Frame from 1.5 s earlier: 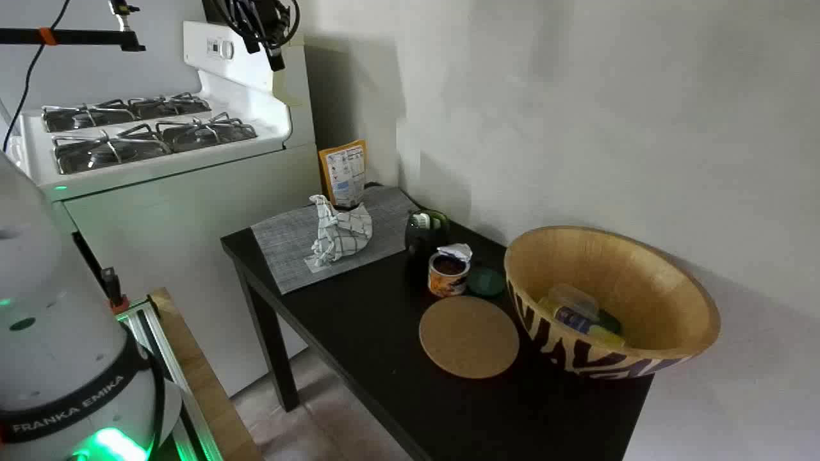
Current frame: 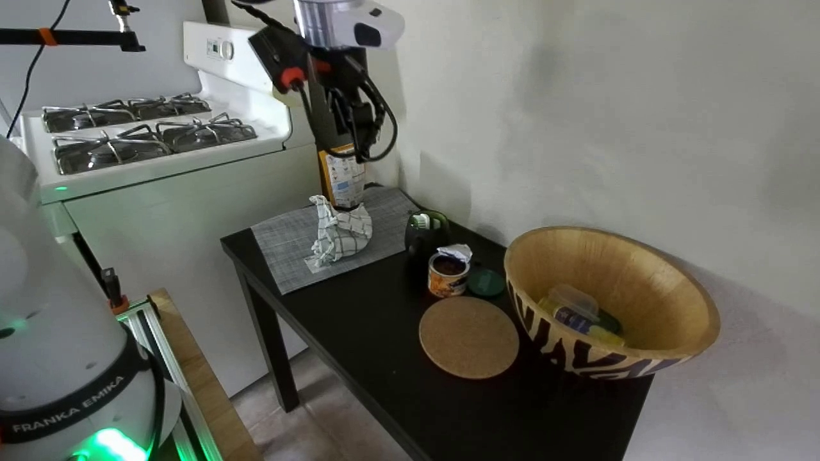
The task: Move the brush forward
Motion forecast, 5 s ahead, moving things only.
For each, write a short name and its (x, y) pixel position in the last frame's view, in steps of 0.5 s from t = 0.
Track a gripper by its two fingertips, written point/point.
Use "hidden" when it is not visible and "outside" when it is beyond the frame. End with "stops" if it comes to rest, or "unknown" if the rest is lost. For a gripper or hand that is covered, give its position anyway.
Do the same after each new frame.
gripper: (363, 160)/(344, 134) (374, 172)/(354, 145) (416, 197)/(398, 169) (442, 219)/(426, 192) (434, 231)/(420, 205) (443, 225)/(433, 205) (433, 221)/(426, 206) (433, 226)/(425, 211) (430, 233)/(425, 222) (430, 233)/(426, 226) (428, 219)/(424, 212)

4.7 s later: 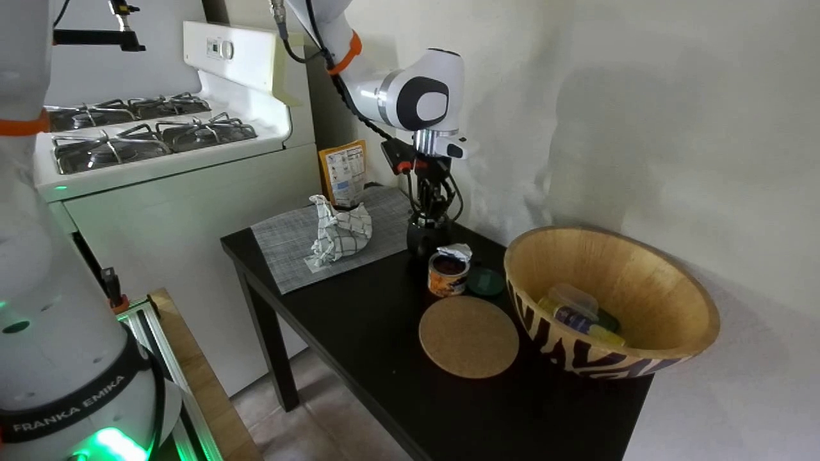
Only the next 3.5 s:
white and green scrub brush: (427, 238) (427, 220) (414, 184) (387, 196) (355, 227) (376, 290) (392, 316) (391, 300)
gripper: (430, 230)/(425, 222) (428, 212)/(423, 206) (418, 180)/(413, 174) (377, 165)/(373, 160) (355, 217)/(352, 211) (377, 282)/(372, 275) (393, 306)/(386, 301) (375, 283)/(366, 271)

